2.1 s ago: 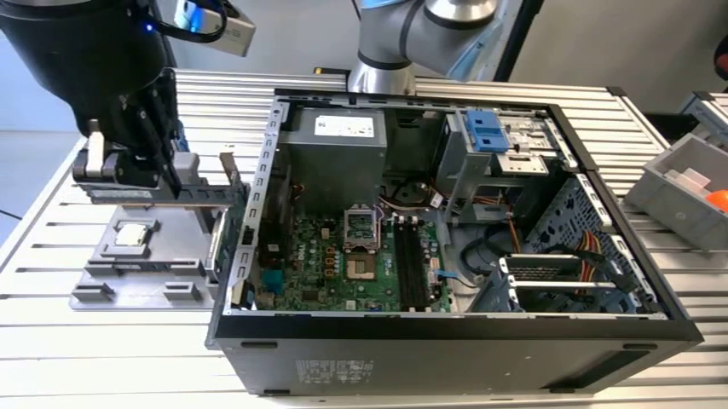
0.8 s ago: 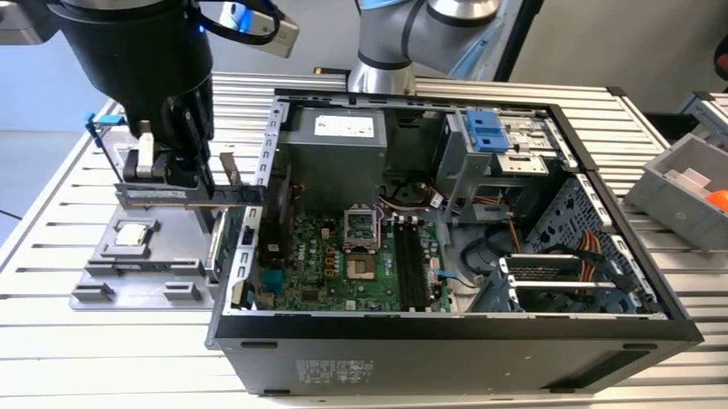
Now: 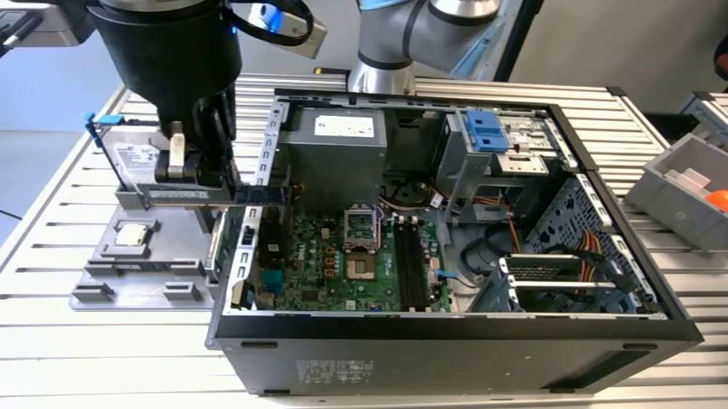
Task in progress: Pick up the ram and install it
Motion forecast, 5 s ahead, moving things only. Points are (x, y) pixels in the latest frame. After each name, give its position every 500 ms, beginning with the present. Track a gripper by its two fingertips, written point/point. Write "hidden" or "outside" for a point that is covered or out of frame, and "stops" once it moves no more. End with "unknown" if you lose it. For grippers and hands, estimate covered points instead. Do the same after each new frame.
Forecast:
RAM stick: (214, 195) (229, 195) (241, 195) (253, 195) (264, 195) (278, 195) (291, 196) (303, 197) (315, 197) (334, 197) (349, 193)
gripper: (224, 193)/(224, 193) (238, 193)/(238, 193) (252, 193)/(252, 193) (263, 193)/(263, 193) (272, 194)/(272, 194) (286, 194)/(286, 194) (306, 194)/(306, 194) (309, 194)/(309, 194) (322, 194)/(322, 194) (340, 195)/(340, 195) (358, 195)/(358, 195)

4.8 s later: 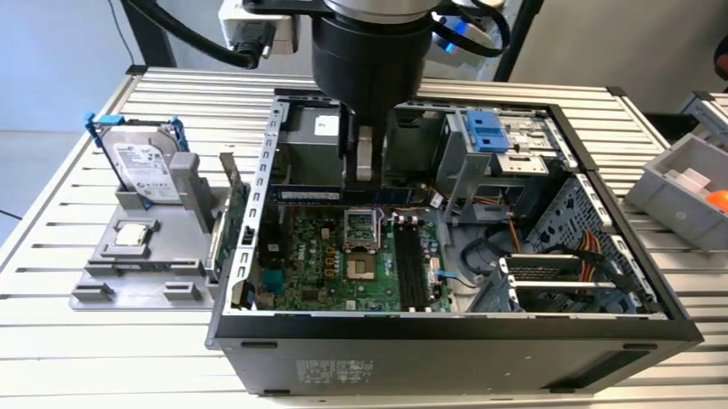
RAM stick: (346, 197) (354, 188) (362, 179) (372, 173) (385, 172) (399, 170) (412, 168) (424, 167) (428, 166) (433, 165) (442, 164)
gripper: (352, 195)/(352, 195) (367, 194)/(367, 194) (372, 181)/(372, 181) (383, 173)/(383, 173) (404, 173)/(404, 173) (422, 171)/(422, 171) (426, 165)/(426, 165) (431, 166)/(431, 166) (435, 166)/(435, 166) (438, 165)/(438, 165) (450, 163)/(450, 163)

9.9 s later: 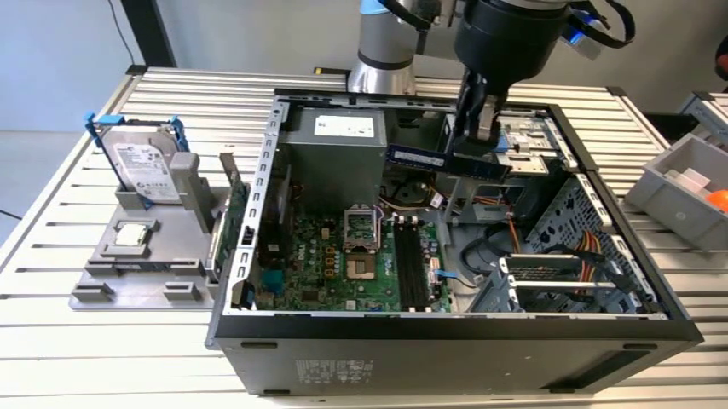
RAM stick: (447, 165) (448, 164) (449, 164) (450, 164) (452, 165) (454, 167) (456, 168) (457, 169) stops

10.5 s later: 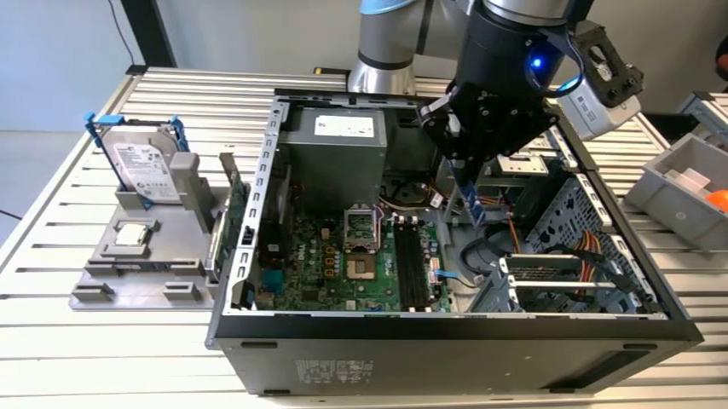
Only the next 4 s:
RAM stick: (464, 180) (461, 186) (458, 192) (456, 197) (454, 202) (452, 206) (450, 211) (448, 216) (447, 219)
gripper: (464, 180)/(464, 180) (462, 185)/(462, 185) (459, 191)/(459, 191) (457, 196)/(457, 196) (455, 201)/(455, 201) (453, 208)/(453, 208) (452, 211)/(452, 211) (451, 214)/(451, 214) (449, 219)/(449, 219)

